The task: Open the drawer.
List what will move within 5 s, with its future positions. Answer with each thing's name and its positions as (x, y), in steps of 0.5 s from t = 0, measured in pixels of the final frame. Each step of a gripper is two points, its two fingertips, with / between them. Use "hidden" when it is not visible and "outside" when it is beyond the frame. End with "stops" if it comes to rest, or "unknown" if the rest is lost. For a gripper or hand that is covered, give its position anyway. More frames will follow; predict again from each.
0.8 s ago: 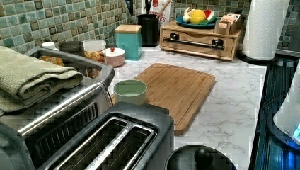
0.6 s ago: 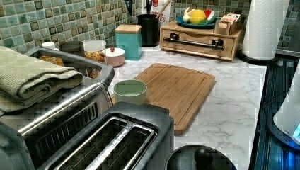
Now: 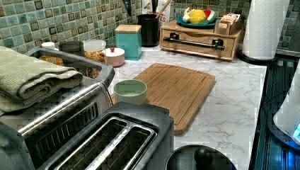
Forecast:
black robot gripper: (130, 15)/(154, 13) (142, 22)/(159, 16) (159, 27)/(172, 21) (174, 31)/(185, 24) (175, 34)/(185, 26) (174, 39)/(184, 31) (173, 48)/(182, 38) (176, 53)/(184, 43) (179, 55)/(187, 45) (180, 57)/(188, 47) (172, 59)/(185, 48)

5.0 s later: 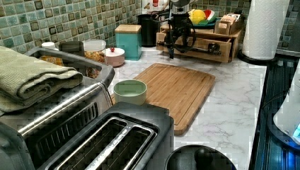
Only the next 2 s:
wooden drawer with black handle: (198, 42) (192, 48) (188, 51) stops
black robot gripper: (172, 59)/(185, 48) (163, 66)/(177, 54) (157, 70)/(172, 58) stops

